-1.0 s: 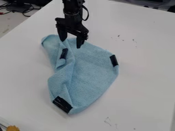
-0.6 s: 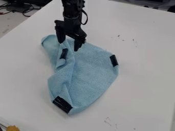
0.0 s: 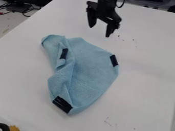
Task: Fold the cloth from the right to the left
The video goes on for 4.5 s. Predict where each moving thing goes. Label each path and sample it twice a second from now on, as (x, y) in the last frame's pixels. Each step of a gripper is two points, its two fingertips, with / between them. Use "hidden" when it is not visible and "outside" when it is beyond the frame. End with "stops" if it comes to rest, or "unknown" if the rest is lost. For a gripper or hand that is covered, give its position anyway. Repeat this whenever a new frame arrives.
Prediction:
light blue cloth: (78, 72) (78, 72) (78, 72) (78, 72) (78, 72) (78, 70) (72, 70) (62, 69) (57, 69) (52, 71)
black robot gripper: (91, 27)/(107, 37) (105, 43)/(123, 49) (108, 53)/(124, 58) (110, 62)/(122, 66) (112, 63)/(114, 64) (104, 53)/(106, 54) (72, 47)/(74, 47) (48, 56)/(50, 56) (40, 64)/(42, 64) (27, 65)/(38, 66)

